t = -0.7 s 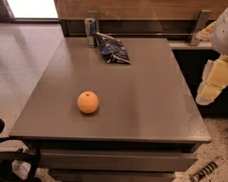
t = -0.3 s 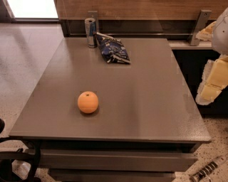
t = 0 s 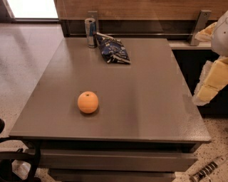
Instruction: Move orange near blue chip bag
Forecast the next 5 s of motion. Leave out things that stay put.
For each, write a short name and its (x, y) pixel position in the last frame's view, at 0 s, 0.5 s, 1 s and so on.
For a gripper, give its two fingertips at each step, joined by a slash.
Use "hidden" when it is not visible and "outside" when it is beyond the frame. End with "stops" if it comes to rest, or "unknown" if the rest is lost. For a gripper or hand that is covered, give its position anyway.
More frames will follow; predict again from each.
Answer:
orange: (88, 102) (88, 102) (88, 102) (88, 102) (88, 102) (88, 102) (88, 102) (88, 102) (87, 103) (86, 104) (84, 106)
robot gripper: (196, 102)/(196, 37) (175, 105)/(184, 46) (152, 108)/(164, 53) (134, 110)/(145, 57) (127, 112)/(136, 58) (116, 115)/(126, 64) (104, 121)/(114, 73) (93, 129)/(104, 79) (83, 129)/(92, 84) (76, 126)/(84, 90) (75, 121)/(81, 93)

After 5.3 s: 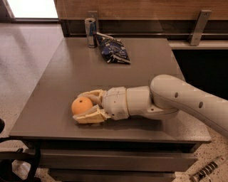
orange: (82, 107) (82, 108) (86, 101) (103, 81) (121, 64) (138, 51) (147, 47) (148, 48) (142, 55) (139, 58) (140, 59)
robot gripper: (74, 118)/(79, 96) (74, 118)/(78, 97) (78, 111)/(83, 90) (96, 89)/(101, 71) (113, 72)/(119, 56) (130, 57)/(136, 44) (139, 51)/(145, 40) (140, 51)/(146, 41) (134, 58)/(140, 49) (131, 61)/(137, 52) (132, 62)/(138, 53)

